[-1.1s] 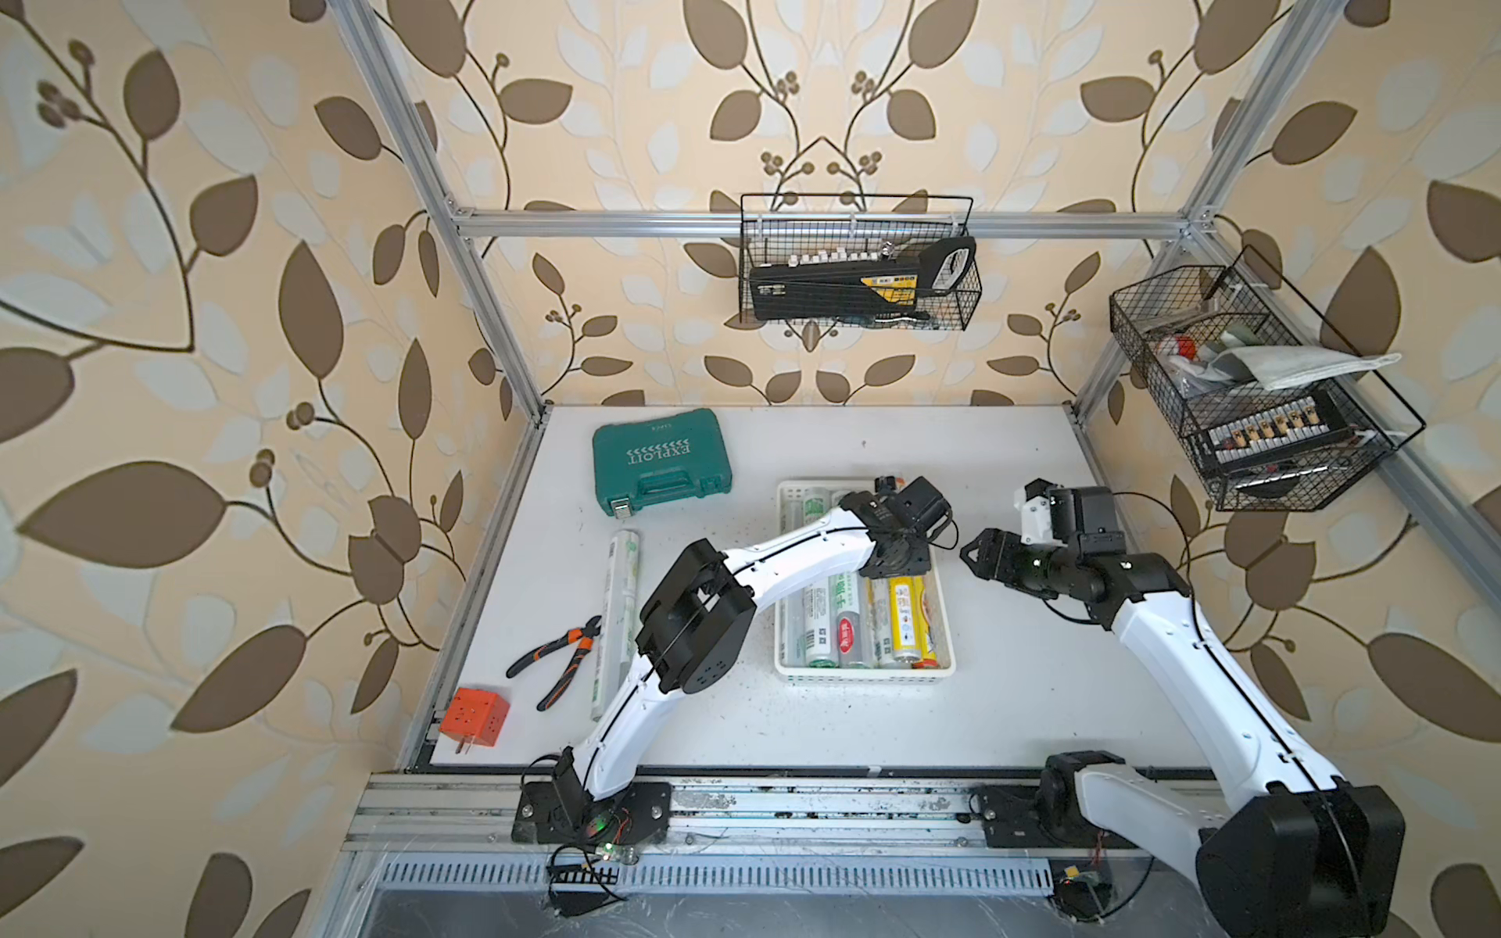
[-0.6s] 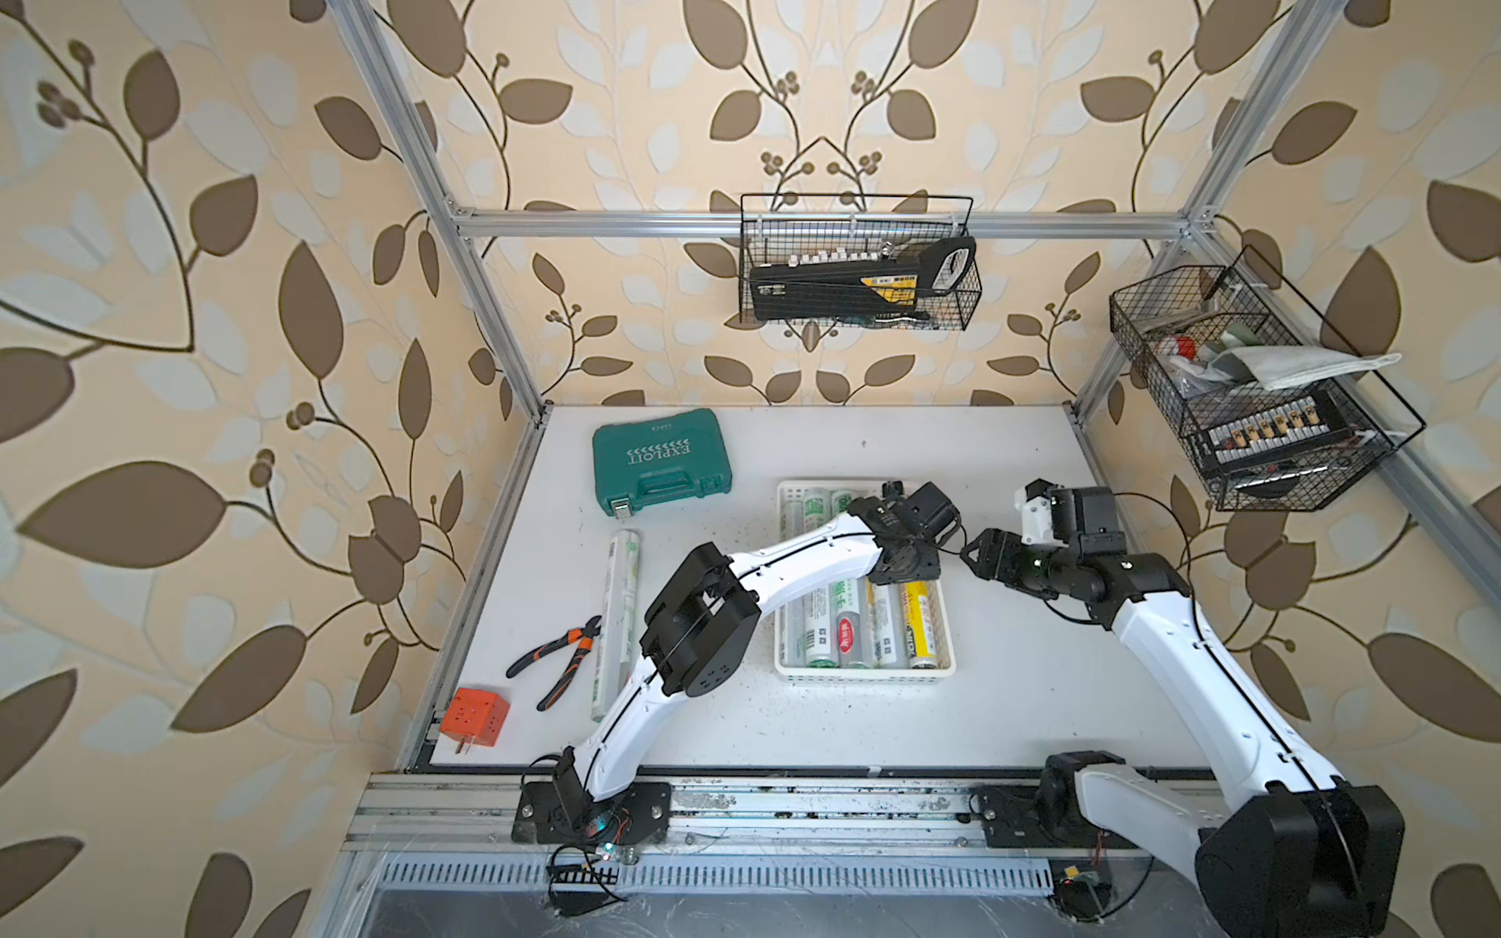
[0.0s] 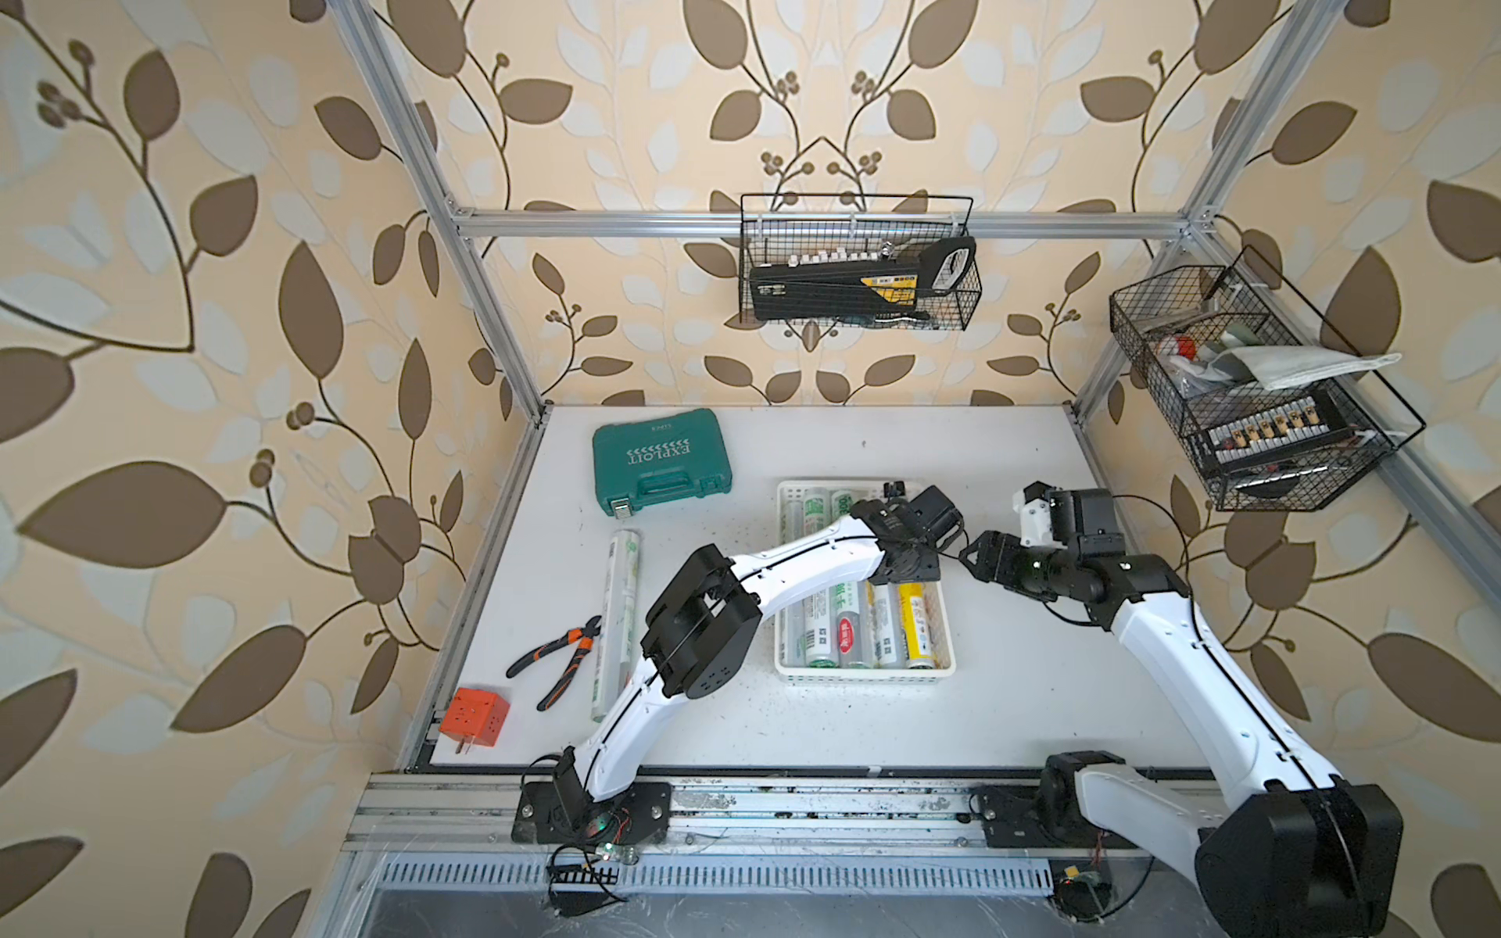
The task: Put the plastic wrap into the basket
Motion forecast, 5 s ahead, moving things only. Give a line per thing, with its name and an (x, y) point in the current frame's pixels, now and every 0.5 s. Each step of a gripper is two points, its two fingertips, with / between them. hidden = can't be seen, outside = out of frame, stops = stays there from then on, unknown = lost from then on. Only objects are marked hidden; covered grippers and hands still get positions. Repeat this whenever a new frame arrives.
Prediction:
green and white plastic wrap roll: (617, 624) (617, 624) (617, 624) (617, 624) (617, 624) (617, 624) (617, 624) (617, 624) (626, 619) (637, 611) (647, 603)
robot's left gripper: (894, 569)/(929, 566) (871, 536)/(922, 536) (795, 531)/(860, 534) (655, 584)/(724, 573) (595, 638)/(656, 606) (598, 644)/(652, 605) (602, 642)/(655, 605) (600, 642)/(653, 607) (612, 641)/(665, 608) (622, 631)/(668, 606) (633, 625)/(663, 610)
robot's right gripper: (961, 556)/(997, 569) (950, 559)/(983, 573) (917, 558)/(950, 568) (884, 569)/(917, 576) stops

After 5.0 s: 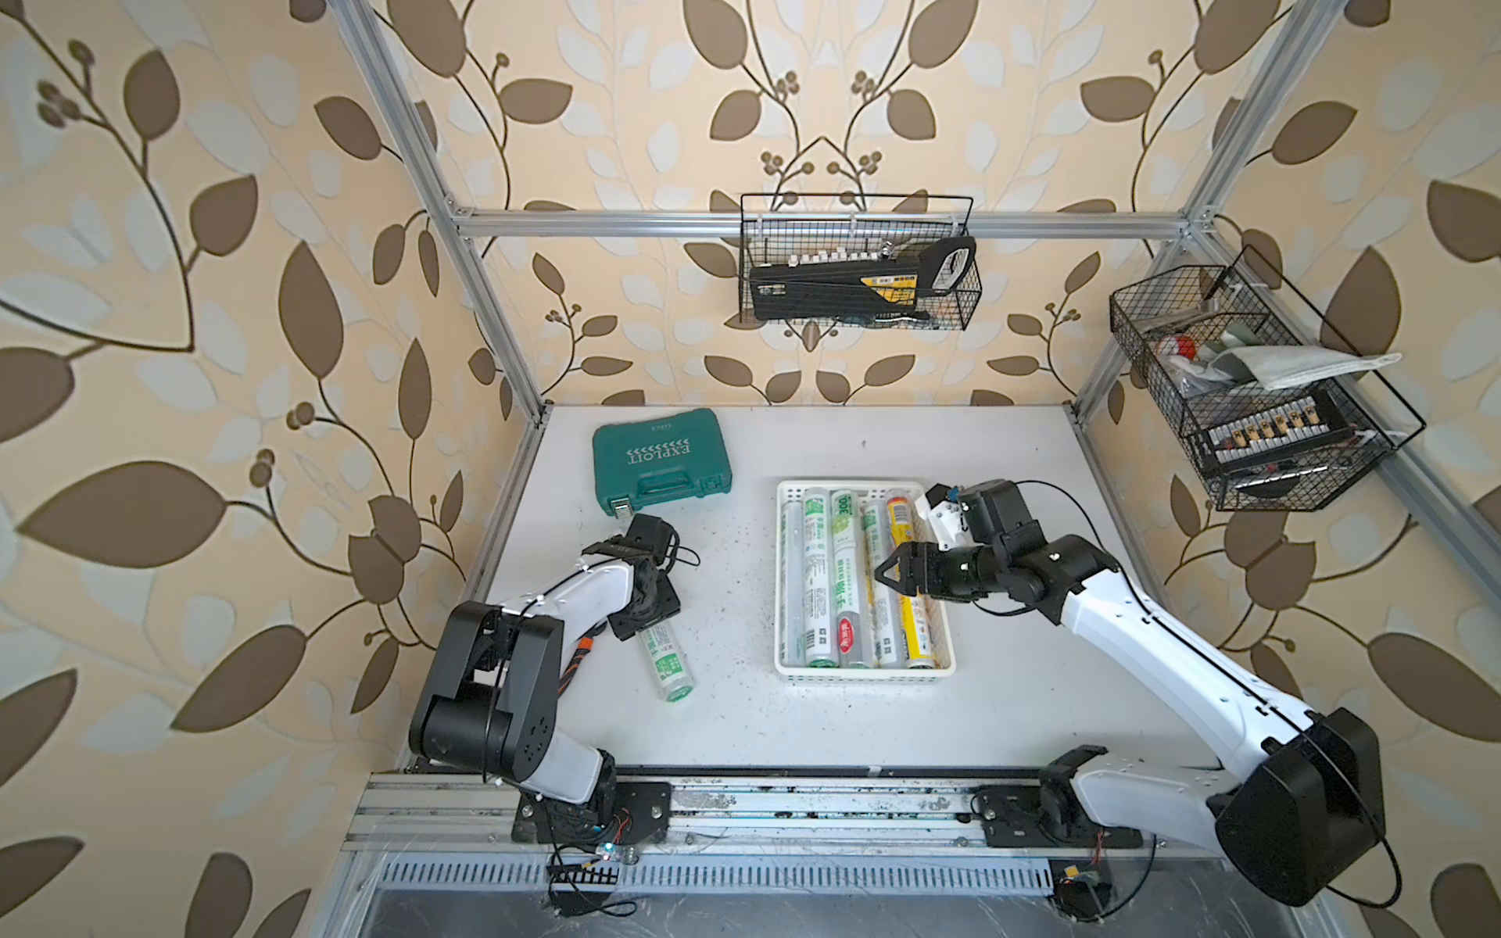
green and white plastic wrap roll: (647, 603) (690, 588) (762, 564) (835, 544) (875, 556) (884, 572) stops
robot's left gripper: (633, 625)/(663, 610) (670, 604)/(700, 595) (759, 560)/(791, 555) (823, 547)/(855, 544) (862, 558)/(894, 556) (873, 573)/(904, 570) (870, 573)/(910, 570) (864, 563)/(907, 564) (805, 507)/(869, 513) (663, 510)/(723, 507) (571, 551)/(630, 536)
robot's right gripper: (877, 575)/(911, 580) (878, 575)/(912, 580) (914, 554)/(950, 563) (950, 554)/(987, 569) (956, 554)/(992, 569) (957, 556)/(994, 571) (957, 557)/(994, 572) (957, 558)/(994, 573) (957, 554)/(995, 569) (965, 539)/(1012, 553) (967, 530)/(1019, 535)

